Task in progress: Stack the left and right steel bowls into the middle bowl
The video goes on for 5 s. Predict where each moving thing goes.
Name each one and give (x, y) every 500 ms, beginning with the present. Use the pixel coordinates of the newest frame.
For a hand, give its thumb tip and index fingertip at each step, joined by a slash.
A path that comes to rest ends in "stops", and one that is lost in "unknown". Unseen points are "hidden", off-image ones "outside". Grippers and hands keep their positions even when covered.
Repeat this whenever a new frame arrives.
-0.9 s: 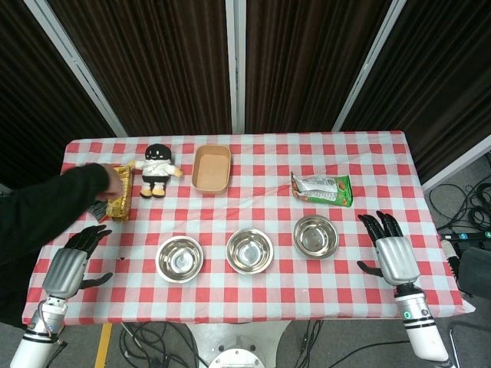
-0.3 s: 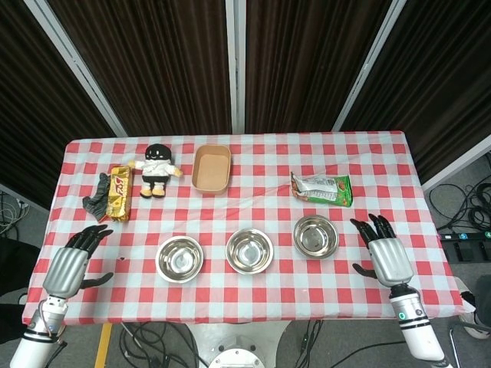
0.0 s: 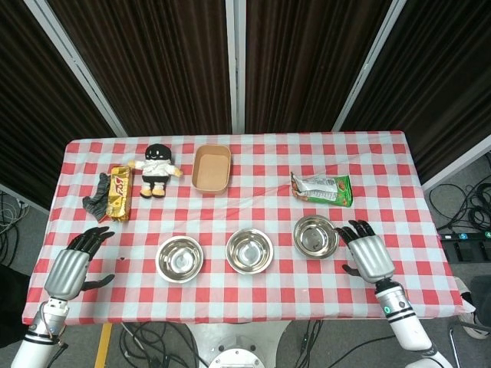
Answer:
steel bowl: (315, 237) (315, 237) (315, 237) (316, 236) (303, 234) (256, 244) (248, 250) stops
left robot hand: (114, 276)/(114, 233) (109, 276)/(108, 233) (109, 275)/(108, 232) (110, 275)/(110, 232) (110, 274)/(109, 231) (100, 271)/(97, 227) (99, 270)/(95, 226) (106, 273)/(106, 230) (143, 293)/(157, 253) (174, 301)/(197, 268) (172, 291)/(192, 265)
right robot hand: (343, 266)/(335, 228) (325, 264)/(318, 230) (316, 259)/(311, 231) (314, 258)/(306, 231) (302, 258)/(292, 229) (257, 266)/(245, 244) (265, 270)/(245, 245) (304, 240)/(293, 212) (361, 230)/(359, 198) (362, 228)/(360, 197) (366, 227)/(364, 195)

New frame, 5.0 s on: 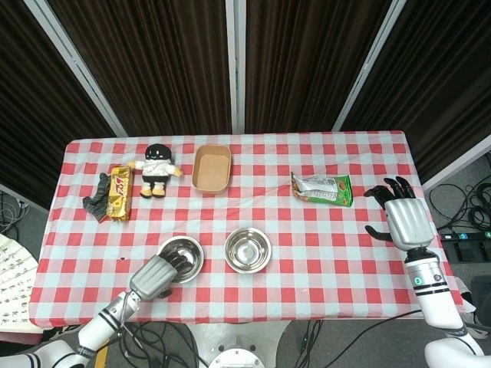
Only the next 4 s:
steel bowl: (180, 259) (180, 259) (180, 259) (182, 258) (191, 253) (217, 247) (243, 243) (248, 245) (249, 247)
left robot hand: (172, 291)/(192, 265) (173, 282)/(189, 263) (174, 281)/(187, 263) (179, 278)/(190, 257) (189, 273)/(199, 250) (215, 266)/(225, 244) (241, 261)/(253, 239) (234, 258)/(249, 238) (170, 234)/(185, 211)
right robot hand: (366, 227)/(364, 195) (364, 227)/(362, 195) (366, 227)/(365, 195) (367, 226)/(365, 195) (369, 224)/(369, 192) (377, 218)/(381, 185) (386, 213)/(393, 180) (386, 213)/(393, 180) (382, 218)/(388, 184)

